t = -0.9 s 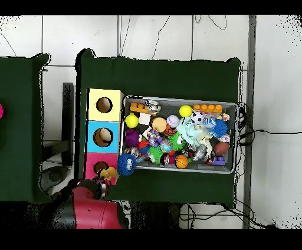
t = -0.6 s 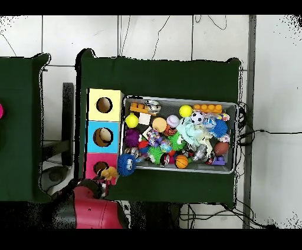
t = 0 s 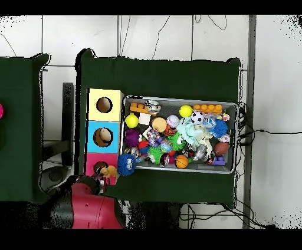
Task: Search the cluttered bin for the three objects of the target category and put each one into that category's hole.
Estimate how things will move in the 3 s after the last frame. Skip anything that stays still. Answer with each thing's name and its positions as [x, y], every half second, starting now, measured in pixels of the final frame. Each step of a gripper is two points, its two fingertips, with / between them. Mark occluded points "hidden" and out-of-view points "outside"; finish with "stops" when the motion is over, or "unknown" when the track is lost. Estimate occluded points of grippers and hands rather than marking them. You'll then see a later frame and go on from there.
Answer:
gripper: [102, 173]/[102, 173] [101, 172]/[101, 172] [99, 174]/[99, 174] [97, 172]/[97, 172] [97, 168]/[97, 168] [97, 165]/[97, 165] [110, 158]/[110, 158]

